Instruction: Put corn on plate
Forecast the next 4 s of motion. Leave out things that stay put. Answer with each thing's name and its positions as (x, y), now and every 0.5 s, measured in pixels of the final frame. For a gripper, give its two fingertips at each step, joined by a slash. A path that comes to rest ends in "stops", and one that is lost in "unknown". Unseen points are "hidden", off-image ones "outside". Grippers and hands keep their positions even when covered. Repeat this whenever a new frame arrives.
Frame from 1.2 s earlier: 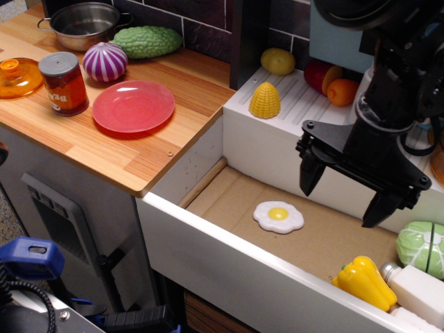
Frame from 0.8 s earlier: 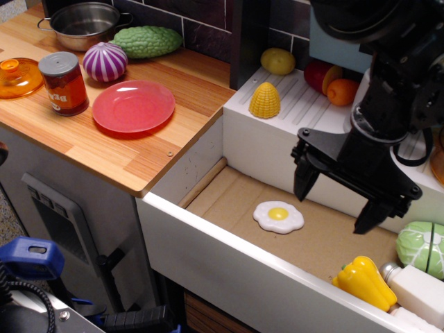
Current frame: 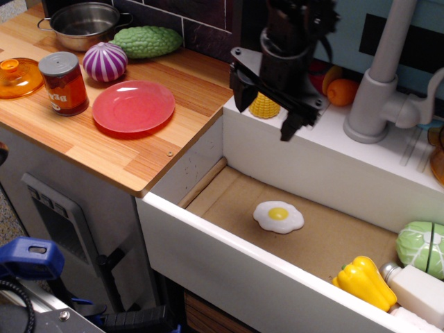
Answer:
yellow toy corn: (265, 101) (265, 101) (265, 101) (265, 101) (266, 101) (211, 91) (173, 89) (158, 98) (150, 103)
black robot gripper: (241, 112)/(283, 140) (247, 93)/(285, 118) (252, 86)/(288, 111) (249, 92)/(280, 112) (253, 97)/(275, 111) (199, 85)/(224, 102) (162, 80)/(189, 100) (147, 84)/(178, 107) (139, 87)/(171, 112)

